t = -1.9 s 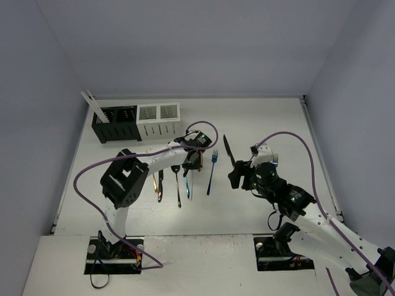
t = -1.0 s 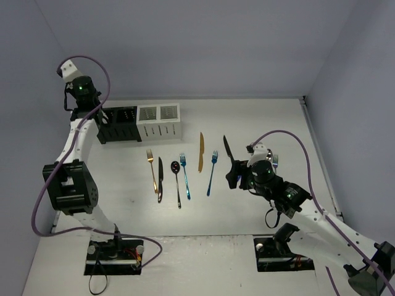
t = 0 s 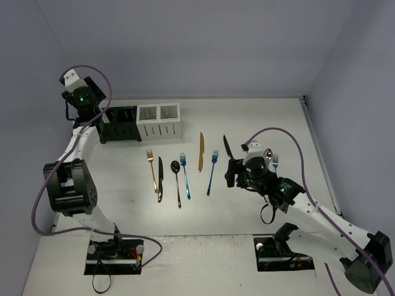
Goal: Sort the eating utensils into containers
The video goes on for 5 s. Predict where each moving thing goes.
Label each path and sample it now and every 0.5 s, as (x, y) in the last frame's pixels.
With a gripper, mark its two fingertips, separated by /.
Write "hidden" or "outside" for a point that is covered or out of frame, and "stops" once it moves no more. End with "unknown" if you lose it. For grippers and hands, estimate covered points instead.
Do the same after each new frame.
gold fork: (152, 171) (152, 171) (152, 171) (149, 165) (139, 149) (130, 135) hidden hidden hidden (118, 109) (118, 109)
robot's left gripper: (82, 96)/(95, 88) (141, 121)/(158, 119) (148, 166)/(159, 165) (147, 169)/(153, 168) (147, 171)/(149, 170) (118, 119)/(120, 118) (105, 77)/(107, 76) (114, 95)/(116, 94) (112, 105)/(125, 101) (162, 127)/(177, 125) (180, 172)/(188, 171)

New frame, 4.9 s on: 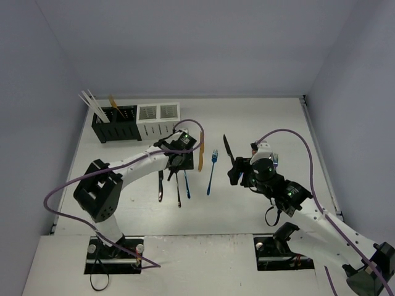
shiny teal-blue fork: (186, 176) (186, 176) (188, 168) (128, 113) (114, 102) hidden (118, 107) stops
blue fork: (212, 172) (212, 172) (212, 172) (212, 172) (212, 172) (212, 172) (212, 172) (212, 172) (212, 172) (210, 172) (191, 159)
robot's left gripper: (178, 167)/(188, 167) (183, 173)/(188, 173) (187, 168)/(189, 168) (129, 97)/(131, 97) (111, 93)/(113, 92) (113, 98)/(121, 95) (158, 96)/(174, 96) (200, 160)/(213, 164) (205, 169)/(214, 171) (212, 165)/(213, 166) (201, 138)/(203, 138)
robot's right gripper: (229, 173)/(245, 172) (230, 174)/(246, 173) (230, 175)/(246, 175) (230, 177)/(246, 175) (230, 177)/(246, 175) (230, 178)/(246, 176) (230, 175)/(246, 173) (240, 168)/(256, 169) (244, 169)/(261, 170) stops

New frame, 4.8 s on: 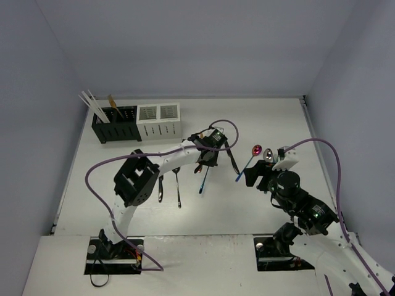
blue fork: (207, 171) (174, 145) (141, 119) (118, 101) hidden hidden (118, 107) stops
iridescent fork: (276, 176) hidden hidden hidden hidden (276, 176) (276, 176) (276, 176) (277, 176) (280, 163) (241, 148)
robot's left gripper: (208, 163)/(210, 163) (144, 82)/(146, 81) (110, 78)/(112, 77) (115, 90)/(117, 89) (111, 97)/(122, 93) (116, 110)/(135, 104) (127, 154)/(145, 152) (127, 155)/(145, 152) (127, 154)/(145, 152) (144, 154)/(160, 154) (185, 135)/(199, 141)
robot's right gripper: (245, 169)/(261, 170) (244, 169)/(261, 170) (242, 170)/(260, 171) (246, 167)/(264, 170) (254, 167)/(273, 173) (269, 168)/(283, 176) (274, 172)/(284, 177) (275, 173)/(281, 177) (278, 173)/(280, 174) (284, 158)/(286, 159) (237, 141)/(239, 141)

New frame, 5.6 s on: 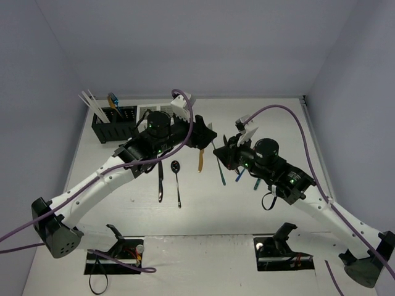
iridescent fork: (217, 154) (198, 144) (155, 114) (118, 88) (117, 94) (114, 101) (116, 105) stops
glossy black spoon: (177, 183) (177, 183) (177, 183) (177, 183) (177, 183) (177, 183) (177, 183) (177, 183) (177, 183) (176, 178) (166, 140)
robot's left gripper: (205, 129)/(217, 134) (210, 132)/(211, 133) (140, 91)/(142, 91) (111, 70)/(113, 70) (111, 89)/(112, 89) (107, 88)/(111, 88) (107, 94)/(122, 90) (163, 159)/(177, 158) (172, 178)/(179, 178) (176, 177)/(177, 177) (167, 127)/(169, 127)
robot's right gripper: (214, 150)/(215, 150) (206, 153)/(214, 149) (211, 156)/(228, 149) (215, 164)/(232, 158) (220, 166)/(237, 161) (223, 166)/(241, 163) (226, 166)/(244, 164) (227, 168)/(245, 167) (230, 169)/(248, 169) stops

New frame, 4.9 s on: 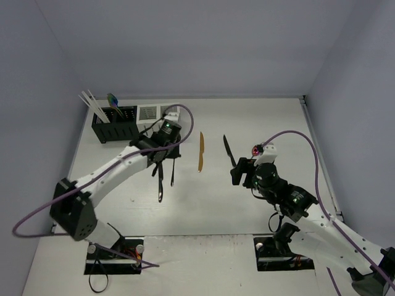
glossy black spoon: (174, 160) (145, 92) (147, 94) (156, 107) (156, 107) (156, 107) (156, 107) (156, 107) (156, 107) (156, 107) hidden
silver spoon with teal handle: hidden hidden hidden (264, 169) (264, 169) (263, 168) (262, 166) (248, 160) (220, 158) (212, 160) (194, 146)
robot's left gripper: (173, 151)/(175, 151) (145, 85)/(147, 85) (146, 90)/(148, 90) (140, 96)/(150, 97) (130, 106)/(146, 105) (132, 144)/(148, 144) (145, 155)/(159, 155) (174, 148)/(188, 150) (192, 132)/(208, 135) (199, 138)/(209, 141) (202, 137)/(204, 138)
robot's right gripper: (231, 171)/(249, 171) (232, 171)/(250, 171) (231, 172)/(250, 171) (243, 167)/(261, 171) (259, 160)/(275, 168) (257, 167)/(268, 172) (261, 168)/(264, 169) (245, 150)/(248, 150) (217, 161)/(220, 159) (211, 162)/(214, 160) (207, 162)/(217, 156)

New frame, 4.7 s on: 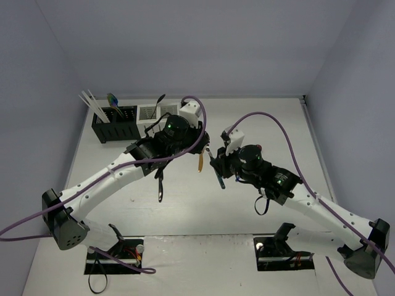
silver spoon with teal handle: (212, 160) (183, 136) hidden hidden (154, 105) stops
pink and blue iridescent spoon: (249, 162) (249, 162) (249, 162) (249, 162) (249, 162) (249, 162) (249, 162) (250, 163) (244, 156) (222, 158) (212, 161)
robot's left gripper: (203, 140)/(206, 141) (192, 131)/(194, 132) (132, 77)/(134, 77) (141, 85)/(143, 85) (138, 93)/(152, 96) (128, 104)/(148, 104) (137, 150)/(155, 151) (139, 151)/(156, 151) (153, 154)/(170, 156) (178, 140)/(194, 143) (194, 141)/(208, 144)
robot's right gripper: (211, 162)/(213, 160) (206, 161)/(223, 153) (217, 162)/(237, 155) (221, 165)/(241, 160) (237, 161)/(256, 163) (244, 160)/(258, 165) (246, 160)/(255, 164) (251, 159)/(254, 161) (254, 158)/(256, 158) (218, 151)/(220, 150) (207, 157)/(209, 156)

